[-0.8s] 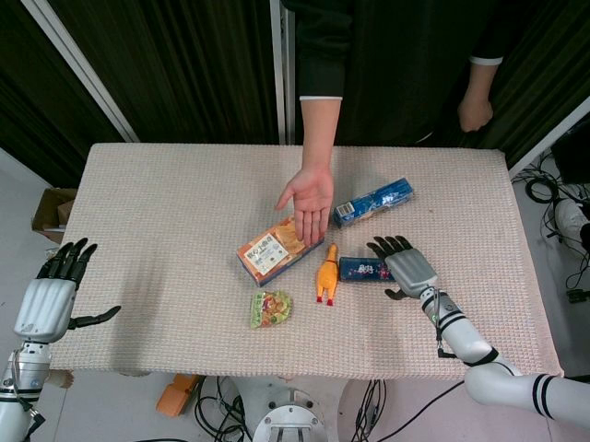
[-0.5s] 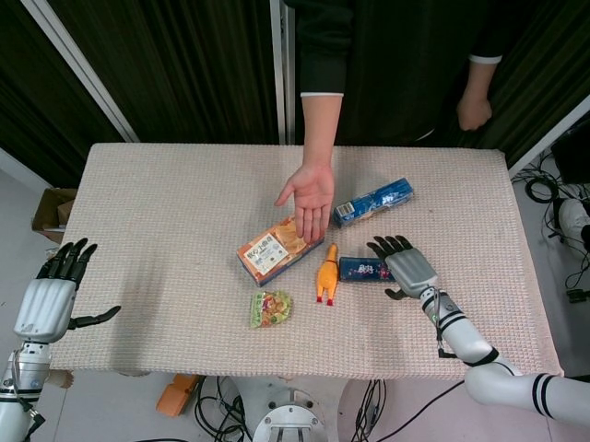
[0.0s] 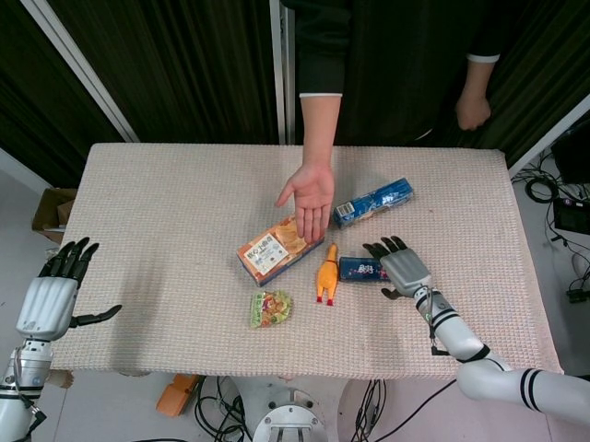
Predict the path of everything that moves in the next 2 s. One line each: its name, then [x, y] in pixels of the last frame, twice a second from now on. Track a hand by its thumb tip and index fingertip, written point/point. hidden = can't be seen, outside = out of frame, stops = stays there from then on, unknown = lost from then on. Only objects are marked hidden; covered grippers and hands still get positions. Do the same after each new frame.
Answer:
dark blue floral toothpaste box: [375, 270] [372, 264] [339, 227] [313, 198] [313, 197]
right robot hand: [383, 290]/[363, 245] [377, 275]/[367, 249] [344, 241]/[335, 212] [321, 213]/[310, 178] [335, 212]/[317, 157]

